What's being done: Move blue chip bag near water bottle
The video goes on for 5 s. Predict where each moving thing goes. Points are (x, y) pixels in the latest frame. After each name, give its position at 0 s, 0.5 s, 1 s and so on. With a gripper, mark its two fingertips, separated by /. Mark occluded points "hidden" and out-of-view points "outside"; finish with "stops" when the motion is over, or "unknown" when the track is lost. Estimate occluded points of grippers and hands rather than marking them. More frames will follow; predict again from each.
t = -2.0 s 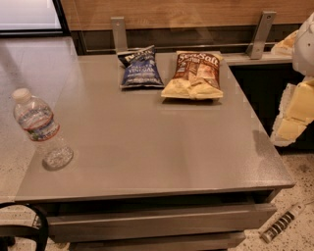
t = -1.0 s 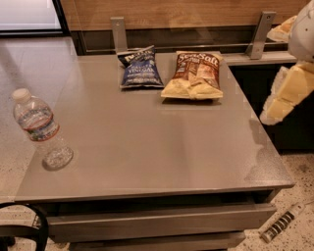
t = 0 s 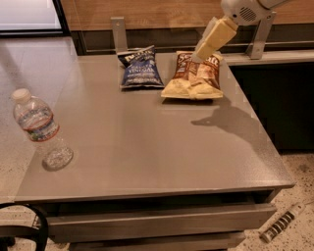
robot gripper: (196, 60)/(208, 0) (192, 59)/(203, 0) (182, 58)/(188, 0) (167, 62)/(172, 2) (153, 65)/(156, 5) (145, 76)/(145, 20) (142, 83)/(141, 32) (141, 88)/(140, 38) (139, 92)/(139, 45) (138, 94)/(138, 51) (135, 92)/(136, 57)

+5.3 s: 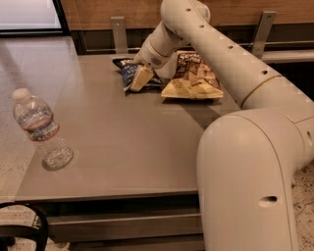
blue chip bag: (139, 74) (139, 73) (139, 72) (139, 72) (143, 67) (148, 59) (148, 59) (144, 65) (135, 81) (126, 97) (125, 104)
robot gripper: (133, 90)/(134, 60) (133, 84)/(134, 69) (134, 82)/(135, 73) (134, 82)/(135, 73) (139, 75)/(139, 65) (145, 64)/(145, 55) (145, 65)/(145, 56) (142, 72)/(141, 62) (133, 88)/(133, 77) (125, 105)/(125, 93) (123, 112)/(123, 100)

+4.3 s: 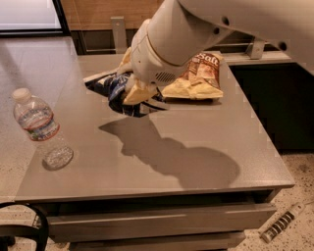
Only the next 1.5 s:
blue chip bag: (127, 94) (125, 101) (124, 108) (123, 113)
robot gripper: (126, 102)/(126, 91) (124, 110)/(123, 98) (122, 117)/(121, 105) (120, 123)/(120, 110)

